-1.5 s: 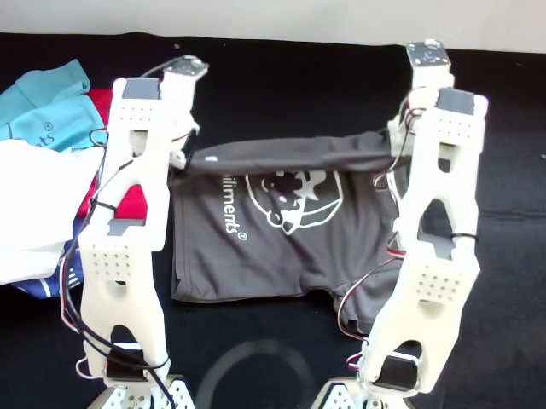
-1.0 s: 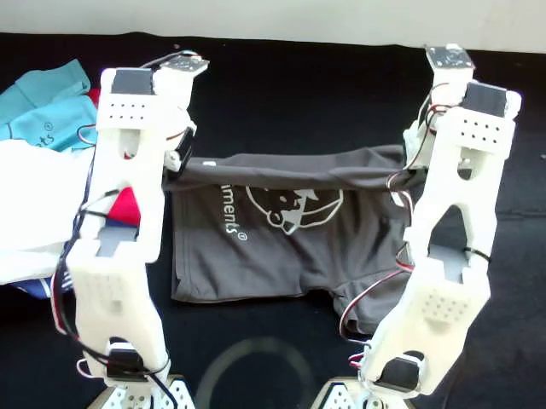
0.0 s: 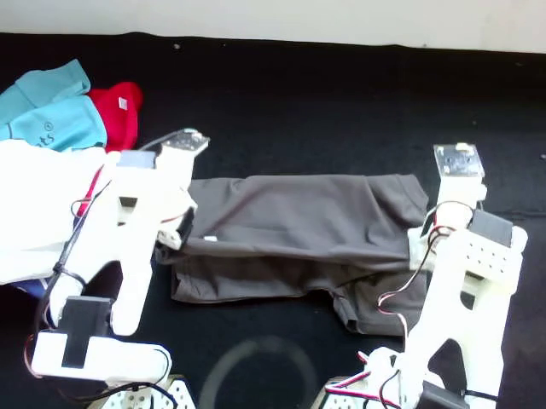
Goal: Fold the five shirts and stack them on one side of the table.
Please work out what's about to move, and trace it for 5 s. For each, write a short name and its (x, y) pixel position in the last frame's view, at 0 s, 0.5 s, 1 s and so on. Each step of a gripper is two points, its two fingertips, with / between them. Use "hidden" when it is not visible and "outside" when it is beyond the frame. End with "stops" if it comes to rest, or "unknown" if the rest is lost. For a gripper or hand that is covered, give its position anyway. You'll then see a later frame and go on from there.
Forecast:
gray T-shirt: (306, 244) (307, 245) (307, 246) (308, 247) (308, 247) (308, 247) (308, 234) (308, 225) stops
left gripper: (170, 248)/(175, 250) (172, 257)/(179, 259) (174, 267)/(183, 268) (177, 276)/(188, 278) (180, 248)/(190, 250) (183, 220)/(193, 222) (190, 195)/(196, 197) (189, 177)/(195, 179) (185, 192)/(192, 194) (180, 226)/(189, 228) (177, 249)/(186, 251)
right gripper: (415, 260)/(421, 261) (414, 270)/(423, 271) (413, 279)/(425, 281) (412, 289)/(427, 291) (403, 251)/(421, 251) (393, 213)/(415, 212) (393, 196)/(404, 196) (397, 180)/(404, 180) (406, 165)/(416, 166) (416, 150)/(431, 152) (425, 143)/(444, 146)

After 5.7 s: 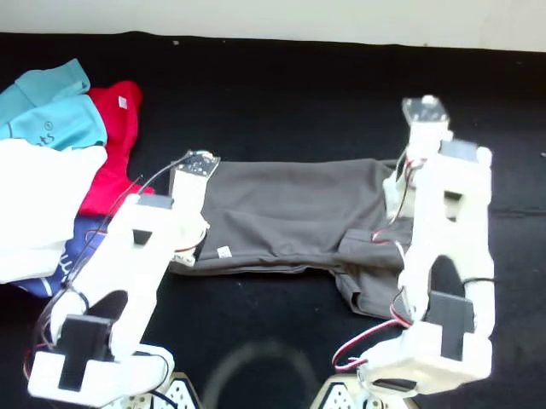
right gripper: (390, 216)/(410, 214) (361, 260)/(385, 256) (368, 259)/(391, 256) (374, 270)/(395, 267) (378, 272)/(396, 269) (376, 255)/(397, 252) (373, 267)/(395, 263) (371, 260)/(392, 256) (366, 259)/(387, 254) (363, 266)/(384, 261) (366, 267)/(385, 262)

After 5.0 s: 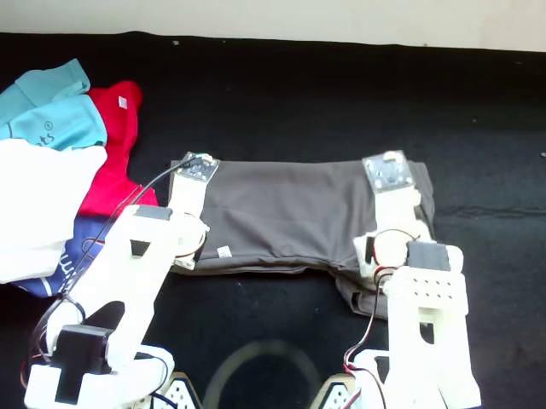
left gripper: (183, 262)/(189, 264) (183, 262)/(190, 264) (183, 262)/(190, 264) (183, 262)/(190, 264) (183, 262)/(190, 264) (183, 262)/(190, 264) (187, 256)/(194, 258) (192, 249)/(199, 251) (195, 245)/(202, 246) (194, 254)/(201, 255) (194, 262)/(200, 264)
right gripper: (366, 267)/(385, 262) (367, 274)/(385, 270) (369, 285)/(387, 281) (376, 297)/(392, 292) (400, 272)/(417, 270) (407, 201)/(425, 200) (416, 176)/(432, 176) (428, 162)/(443, 164) (432, 161)/(447, 163) (409, 207)/(423, 205) (386, 254)/(400, 247)

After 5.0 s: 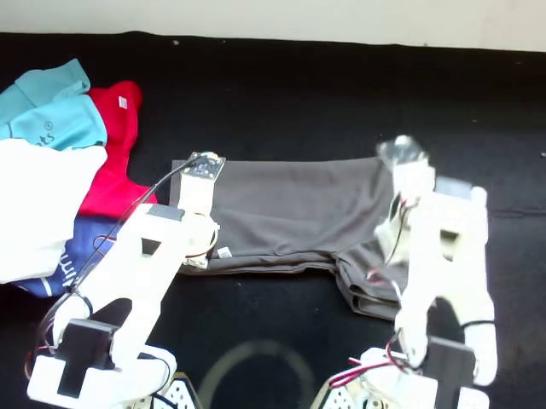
right gripper: (386, 254)/(400, 247) (380, 266)/(394, 258) (374, 278)/(388, 270) (369, 290)/(381, 281) (369, 290)/(382, 279) (365, 297)/(380, 284) (361, 308)/(377, 291) (360, 330)/(371, 306) (362, 325)/(367, 316) (377, 288)/(382, 281) (385, 241)/(390, 235)

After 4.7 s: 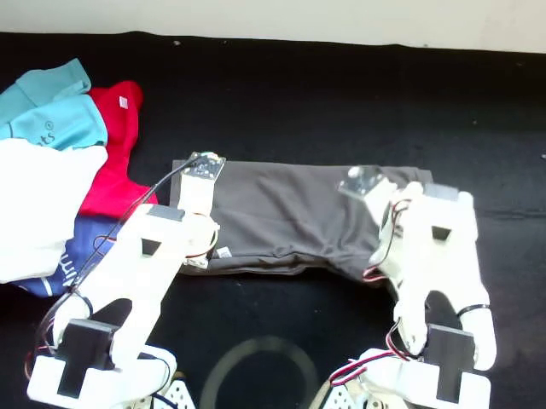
gray T-shirt: (307, 221) (300, 212) stops
left gripper: (194, 262)/(200, 264) (194, 262)/(200, 264) (194, 262)/(200, 264) (194, 262)/(200, 264) (194, 262)/(200, 264) (194, 262)/(200, 264) (194, 262)/(200, 264) (194, 260)/(200, 262) (182, 235)/(189, 236) (182, 221)/(189, 223) (173, 209)/(188, 210)
right gripper: (385, 269)/(390, 263) (385, 222)/(390, 216) (380, 189)/(390, 183) (368, 182)/(380, 175) (343, 195)/(354, 191) (326, 199)/(336, 196) (303, 228)/(313, 224) (301, 238)/(311, 233) (348, 225)/(358, 222) (342, 221)/(352, 218) (349, 206)/(359, 203)

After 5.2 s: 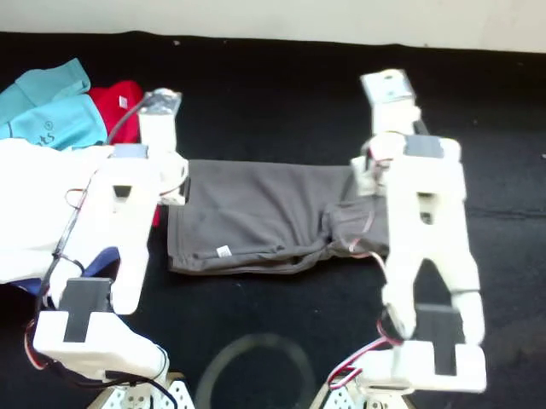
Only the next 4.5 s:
gray T-shirt: (299, 214) (299, 214) (300, 213) (305, 206) (349, 207) (369, 206) (374, 209) (378, 211) stops
left gripper: (166, 204)/(186, 204) (164, 207)/(188, 207) (170, 203)/(193, 204) (203, 168)/(209, 170) (318, 185)/(324, 188) (373, 209)/(379, 213) (395, 212)/(407, 223) (399, 209)/(416, 225) (345, 192)/(360, 202) (358, 222)/(366, 228)
right gripper: (360, 197)/(369, 194) (383, 211)/(392, 209) (409, 232)/(418, 232) (451, 283)/(459, 287) (457, 343)/(462, 350) (456, 353)/(461, 360) stops

